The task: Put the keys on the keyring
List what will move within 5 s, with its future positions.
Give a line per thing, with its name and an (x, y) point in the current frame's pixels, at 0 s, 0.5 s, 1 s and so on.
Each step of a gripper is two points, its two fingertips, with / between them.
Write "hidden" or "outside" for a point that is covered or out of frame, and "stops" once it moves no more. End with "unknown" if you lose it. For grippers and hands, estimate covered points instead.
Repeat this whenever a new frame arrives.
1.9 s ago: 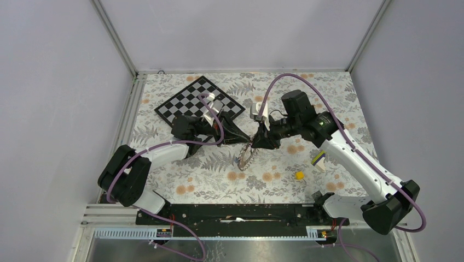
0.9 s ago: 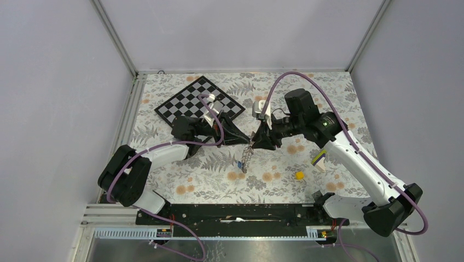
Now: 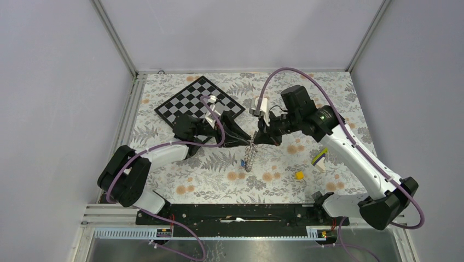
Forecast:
robot's right gripper: (254, 142)/(254, 142) (254, 143)/(254, 143) (254, 145)/(254, 145) (254, 145)/(254, 145) (256, 147)/(256, 142) (253, 152)/(254, 143) (252, 151)/(253, 148) (250, 150)/(251, 150) (255, 149)/(256, 142) (253, 145)/(253, 139) (251, 145)/(251, 140)

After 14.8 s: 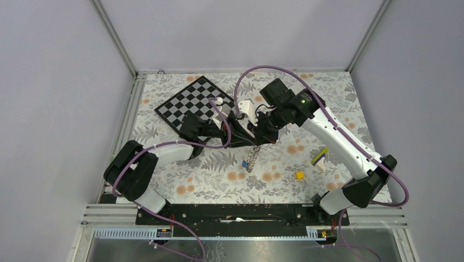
robot's right gripper: (256, 144)/(256, 144) (257, 144)/(257, 144) (257, 143)/(258, 137) (256, 139)/(257, 134) (255, 139)/(255, 137) (255, 139)/(255, 139) stops

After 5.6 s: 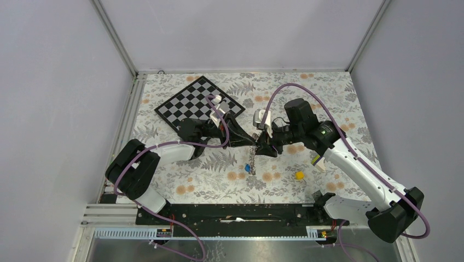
large metal keyring with blue tag: (252, 158) (253, 157) (253, 155) (253, 153) (254, 155) (255, 155) (256, 153) (257, 150) (259, 150) stops
robot's left gripper: (256, 142)/(256, 142) (255, 142)/(255, 142) (255, 141)/(255, 141) (255, 140)/(255, 140) (255, 140)/(255, 140) (256, 141)/(256, 141) (256, 140)/(256, 140) (257, 139)/(257, 139) (258, 138)/(258, 138) (261, 135)/(261, 137) (253, 127)/(252, 137)
robot's right gripper: (255, 152)/(255, 145) (256, 150)/(256, 150) (258, 148)/(258, 148) (260, 143)/(260, 143) (260, 143)/(260, 143) (260, 143)/(260, 142) (262, 141)/(262, 140) (263, 138)/(263, 138) (265, 136)/(265, 136) (268, 132)/(268, 131) (269, 131)/(269, 131)

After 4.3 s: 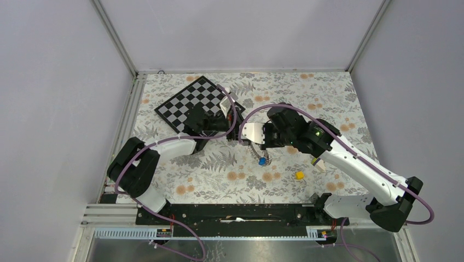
large metal keyring with blue tag: (260, 151) (263, 147) (261, 152) (259, 157) (257, 162) (263, 166) (266, 167) (269, 168) stops
robot's left gripper: (260, 136)/(260, 136) (261, 134)/(260, 139) (238, 113)/(240, 125) (222, 99)/(230, 109) (220, 101)/(228, 113) (220, 103)/(227, 115) (220, 103)/(227, 115) (219, 103)/(227, 115) (215, 99)/(225, 113) (198, 94)/(215, 105) (176, 93)/(196, 99)
robot's right gripper: (266, 134)/(266, 134) (269, 130)/(269, 130) (266, 135)/(266, 134) (253, 142)/(253, 142) (274, 168)/(274, 167) (287, 172)/(287, 171) (293, 177)/(293, 177) (297, 180)/(297, 178) (299, 183)/(299, 172) (296, 165)/(301, 145) (288, 128)/(306, 114)

